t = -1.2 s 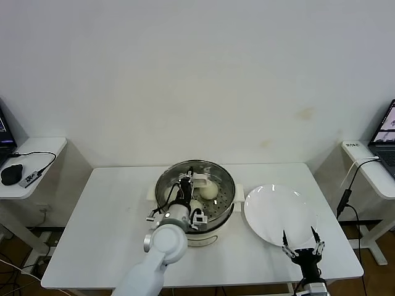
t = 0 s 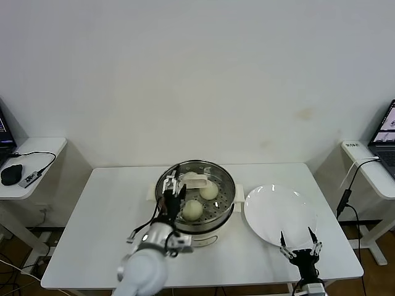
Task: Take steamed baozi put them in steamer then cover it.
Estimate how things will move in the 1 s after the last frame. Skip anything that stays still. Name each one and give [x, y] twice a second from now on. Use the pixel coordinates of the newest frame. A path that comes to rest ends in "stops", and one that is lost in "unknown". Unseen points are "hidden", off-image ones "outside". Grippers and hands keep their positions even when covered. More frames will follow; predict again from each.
robot's left gripper: [184, 176] [161, 200] [118, 230]
robot's right gripper: [297, 232] [295, 236] [290, 242]

